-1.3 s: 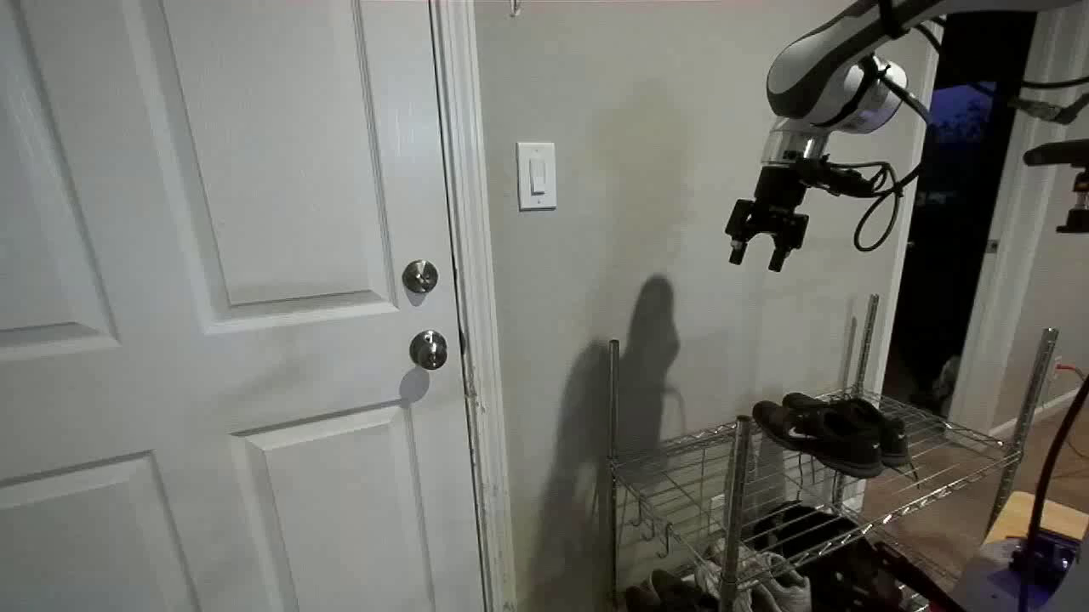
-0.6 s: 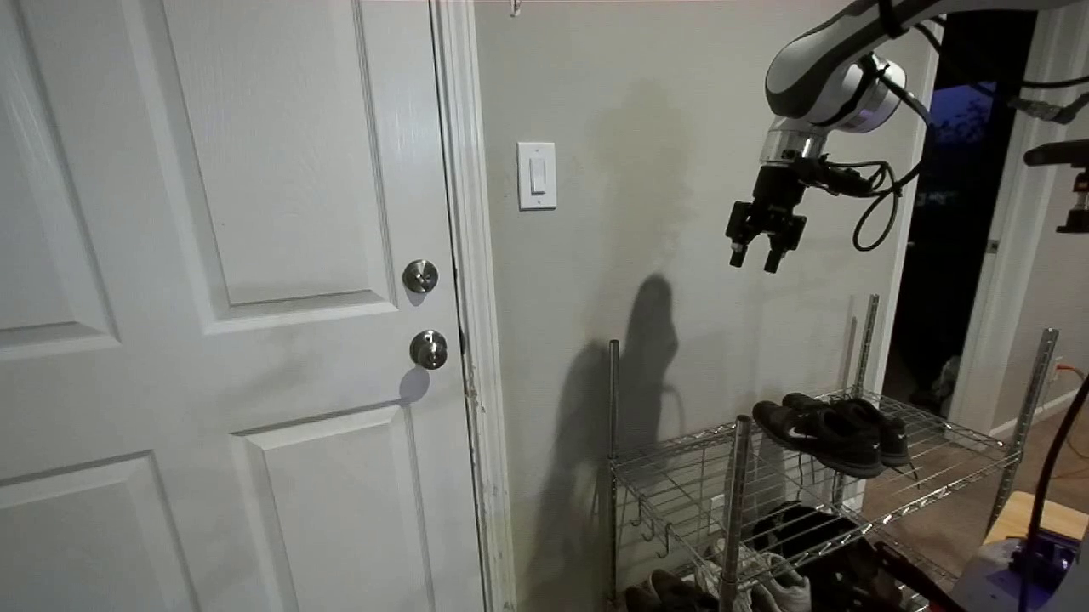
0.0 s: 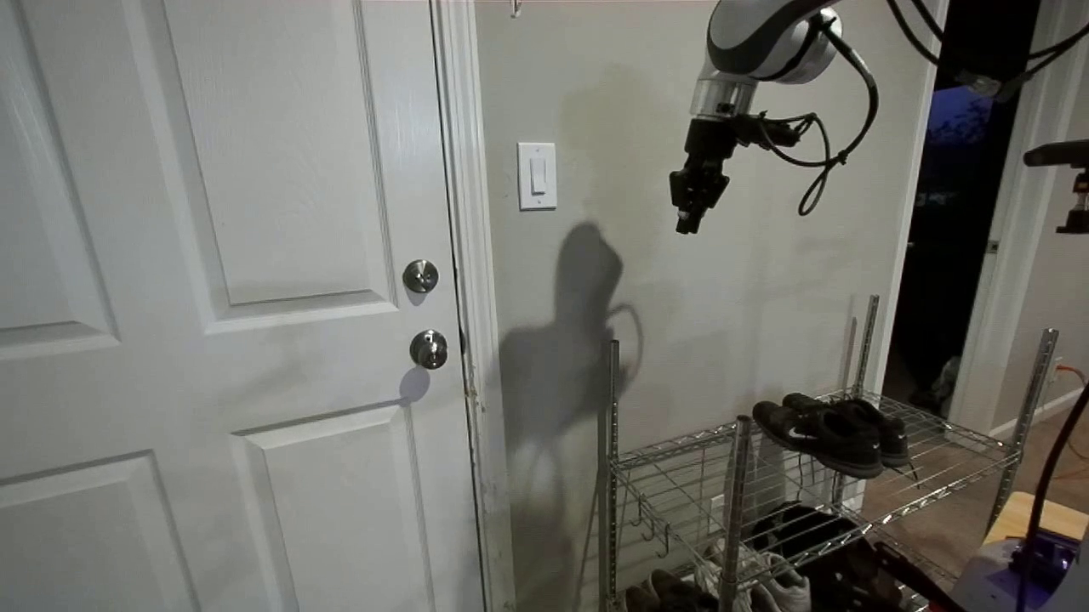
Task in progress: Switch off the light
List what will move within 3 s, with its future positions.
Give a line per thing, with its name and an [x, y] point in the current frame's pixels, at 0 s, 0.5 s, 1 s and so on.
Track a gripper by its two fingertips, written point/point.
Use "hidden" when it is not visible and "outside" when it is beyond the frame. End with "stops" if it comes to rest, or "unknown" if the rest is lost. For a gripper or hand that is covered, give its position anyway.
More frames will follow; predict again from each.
robot gripper: [681, 231]/[692, 233] [631, 214]/[635, 217] [589, 201]/[592, 203] [561, 197]/[563, 199] [549, 194]/[551, 196] [543, 190]/[546, 193] [538, 185]/[541, 189]

